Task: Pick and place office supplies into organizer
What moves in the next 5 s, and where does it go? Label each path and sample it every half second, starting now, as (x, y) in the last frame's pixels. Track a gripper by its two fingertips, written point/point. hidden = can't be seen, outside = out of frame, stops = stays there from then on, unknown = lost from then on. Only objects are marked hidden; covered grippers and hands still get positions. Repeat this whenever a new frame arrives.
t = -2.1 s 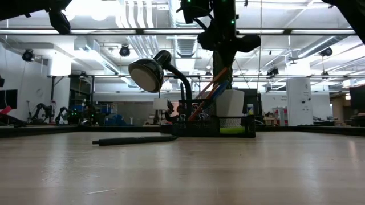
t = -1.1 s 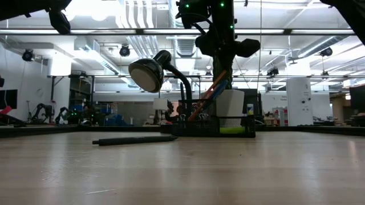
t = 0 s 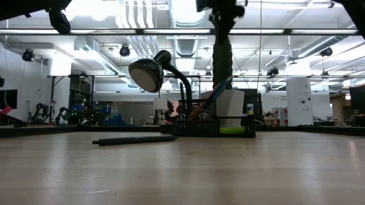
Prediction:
black pen: (135, 140) (135, 140) (135, 140) (135, 140) (135, 140) (135, 140) (135, 140) (135, 140) (139, 140) (141, 140) (143, 129)
robot's right gripper: (218, 48)/(217, 48) (214, 3)/(215, 5) outside outside (147, 35)/(145, 41) (142, 89)/(138, 91) (147, 123)/(142, 123) (151, 134)/(146, 133) (157, 144)/(153, 143) (157, 144)/(154, 143) (162, 143)/(161, 143)

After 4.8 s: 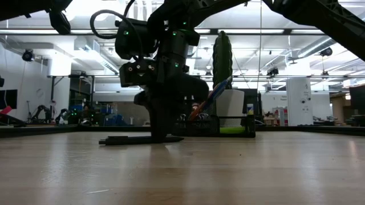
black pen: (141, 141) (146, 113) (139, 50) (164, 55) (189, 61) (195, 60) (196, 69) (192, 68) (184, 63) (190, 72) (192, 79)
robot's right gripper: (156, 144)/(155, 144) (160, 119)/(160, 119) (143, 53)/(143, 54) (163, 47)/(163, 47) (186, 65)/(186, 65) (195, 64)/(195, 64) (193, 77)/(194, 77) (188, 68)/(188, 69) (183, 69)/(183, 69) (190, 81)/(190, 81) (196, 86)/(196, 86)

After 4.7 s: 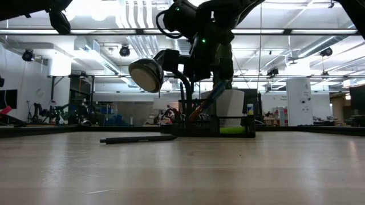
black pen: (192, 75) (193, 81) (194, 87) (194, 93) (190, 105) stops
robot's right gripper: (192, 81)/(192, 81) (196, 86)/(196, 86) (195, 89)/(195, 89) (192, 88)/(196, 89) (189, 84)/(194, 85) (160, 57)/(165, 57) (131, 9)/(131, 15) (132, 61)/(129, 67) (140, 113)/(137, 113) (136, 132)/(131, 130) (148, 144)/(143, 142)

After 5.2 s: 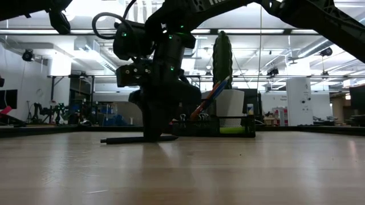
black pen: (139, 140) (142, 125) (146, 91) (154, 45) (169, 54) (184, 64) (193, 73) (194, 79) (196, 92) (197, 110) (197, 110)
robot's right gripper: (151, 145)/(147, 144) (151, 144)/(150, 144) (153, 97)/(153, 97) (158, 42)/(158, 42) (179, 50)/(179, 50) (191, 67)/(192, 68) (191, 75)/(191, 75) (192, 82)/(193, 82) stops

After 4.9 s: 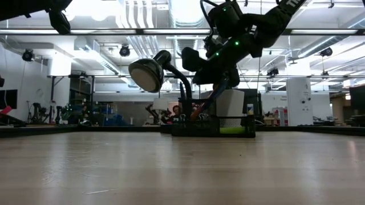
robot's left gripper: outside outside outside outside outside outside outside outside (91, 4)/(91, 4) (94, 21)/(94, 21) (94, 28)/(94, 28)
robot's right gripper: (192, 83)/(194, 84) (178, 68)/(179, 69) (184, 63)/(184, 63) (192, 82)/(192, 82) (195, 95)/(195, 95) (192, 92)/(192, 92) (175, 42)/(175, 42) outside (249, 21)/(249, 21) (274, 50)/(274, 50) (281, 54)/(281, 54)

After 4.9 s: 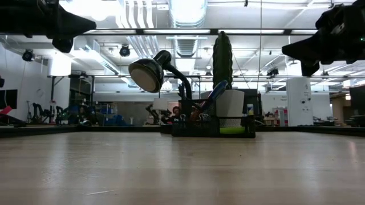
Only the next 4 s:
robot's left gripper: (94, 27)/(94, 27) (91, 53)/(91, 53) (92, 55)/(92, 55) (93, 61)/(93, 61) (94, 66)/(94, 66) stops

